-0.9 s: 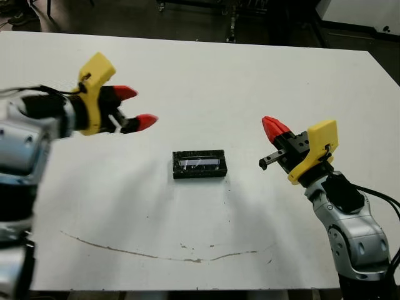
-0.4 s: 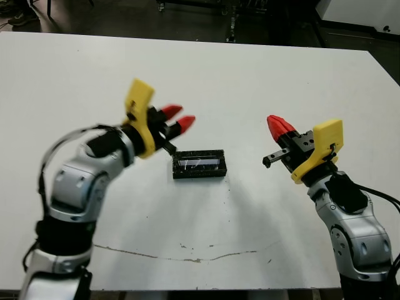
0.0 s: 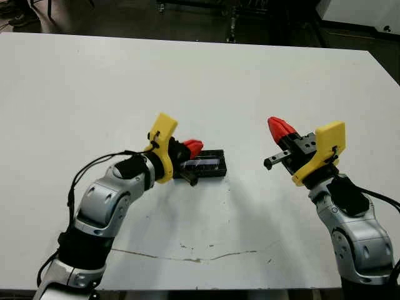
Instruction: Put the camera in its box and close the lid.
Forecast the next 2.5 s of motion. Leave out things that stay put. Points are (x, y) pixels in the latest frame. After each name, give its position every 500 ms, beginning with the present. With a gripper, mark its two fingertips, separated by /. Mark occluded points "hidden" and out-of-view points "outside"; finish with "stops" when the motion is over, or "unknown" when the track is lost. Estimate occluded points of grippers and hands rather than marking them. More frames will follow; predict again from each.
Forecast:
left gripper: (202, 142)/(203, 145) (204, 154)/(205, 156) (204, 154)/(206, 157) (154, 128)/(157, 130) (104, 102)/(108, 103) (74, 86)/(79, 87)
right gripper: (268, 119)/(272, 116) (267, 120)/(271, 118) (267, 121)/(271, 118) (282, 108)/(286, 107) (296, 96)/(300, 95) (305, 89)/(309, 88)

